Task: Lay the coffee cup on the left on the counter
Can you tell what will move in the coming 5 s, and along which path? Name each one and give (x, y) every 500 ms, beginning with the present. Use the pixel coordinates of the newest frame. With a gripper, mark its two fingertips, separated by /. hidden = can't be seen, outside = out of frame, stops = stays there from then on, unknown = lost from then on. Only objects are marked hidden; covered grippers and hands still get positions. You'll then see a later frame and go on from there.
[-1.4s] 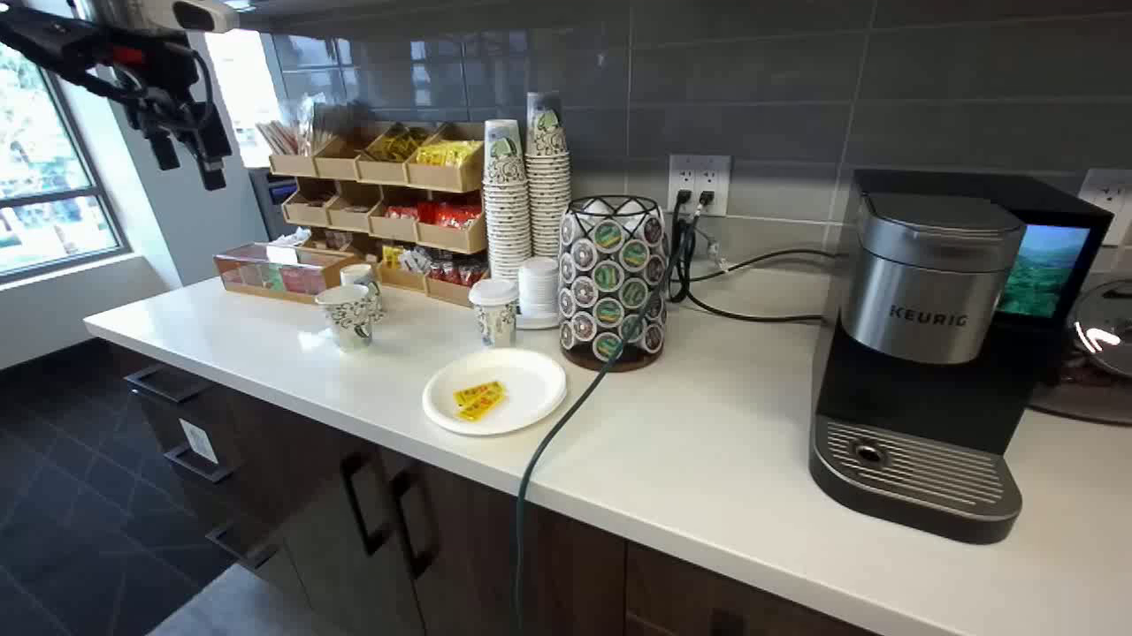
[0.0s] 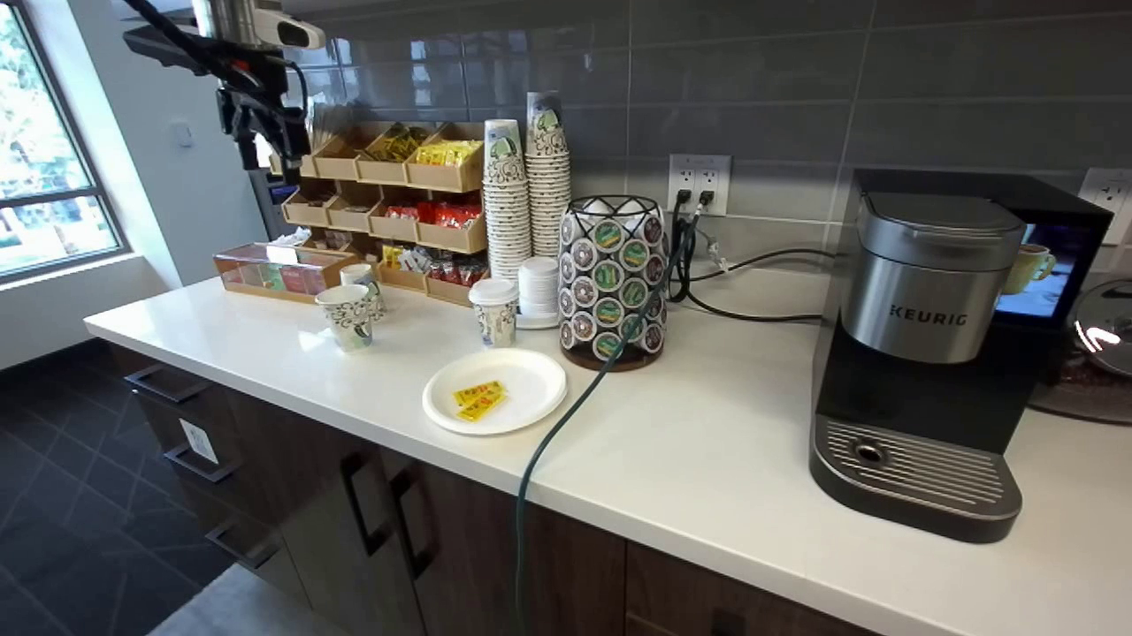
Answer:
gripper: (295, 185)/(256, 171) (336, 192)/(298, 187) (340, 192)/(301, 189) (360, 218)/(319, 221) (367, 235)/(326, 237) (356, 253)/(315, 252) (356, 258)/(314, 257) (356, 273)/(319, 273) (336, 274)/(322, 274) (328, 272)/(327, 272) (334, 257)/(333, 257)

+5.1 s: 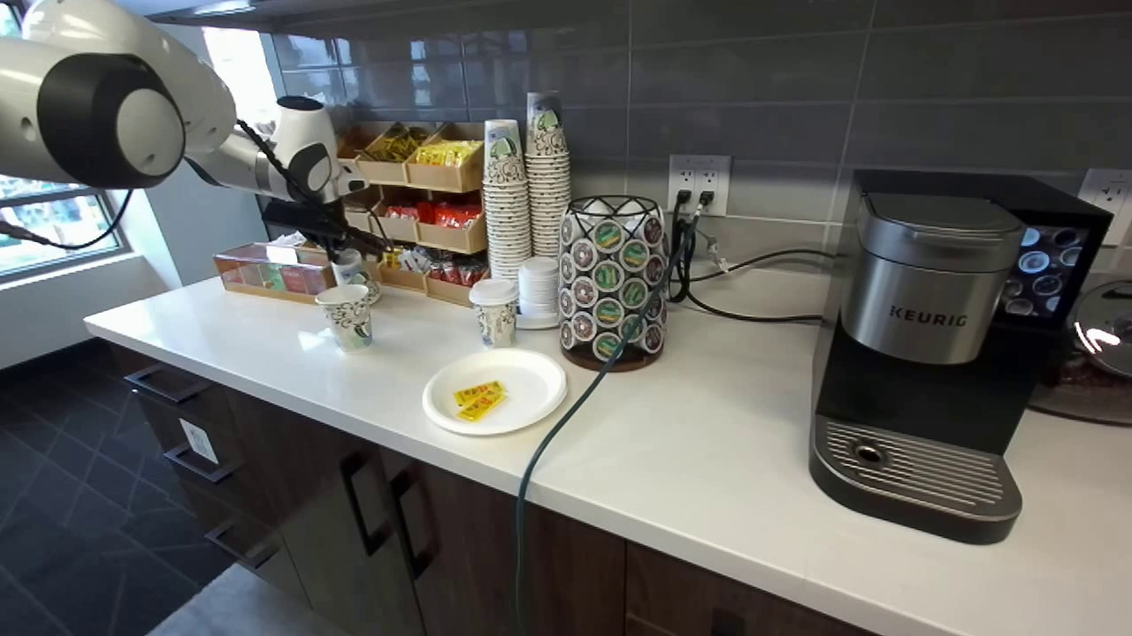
patterned paper coffee cup with white lid: (356, 279) (334, 288) (312, 296) (292, 304) (296, 298) (301, 293) (306, 289) (323, 300) (339, 310) (350, 318) (350, 318)
gripper: (336, 260)/(335, 260) (321, 268)/(320, 268) (284, 279)/(282, 278) (265, 287)/(264, 287) (262, 295)/(261, 295) (268, 287)/(267, 286) (273, 281)/(272, 281) (288, 297)/(287, 297) (296, 304)/(272, 298) (277, 304)/(232, 290) (240, 310)/(194, 288)

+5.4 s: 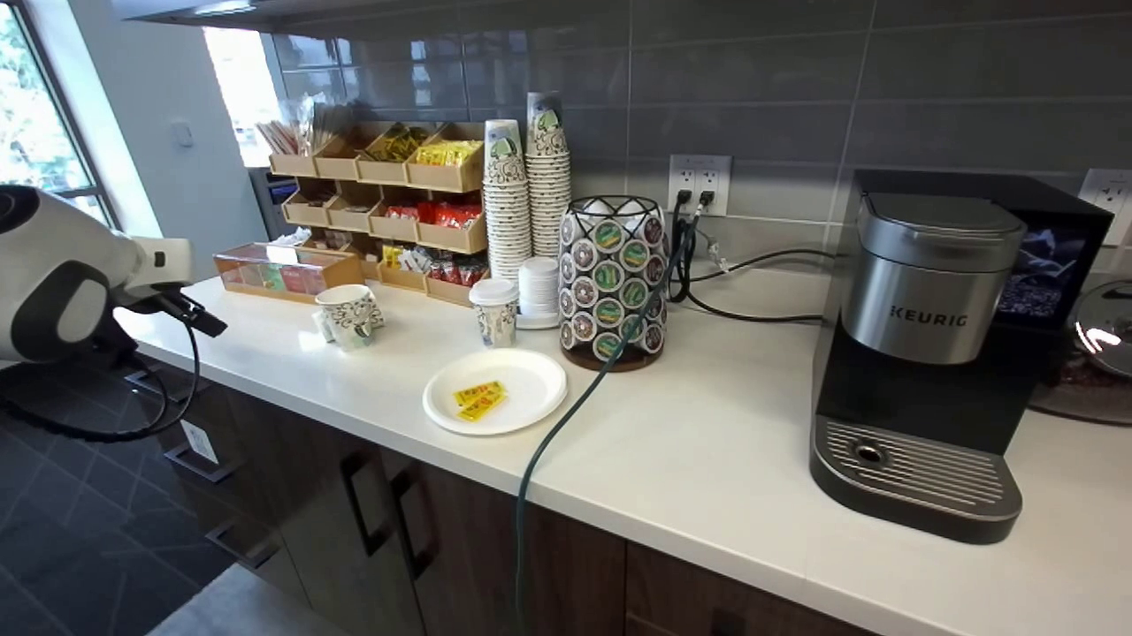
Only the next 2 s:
gripper: (219, 328)/(176, 301) (199, 350)/(166, 320) (193, 360)/(170, 338) (180, 249)/(153, 251) (191, 194)/(155, 202)

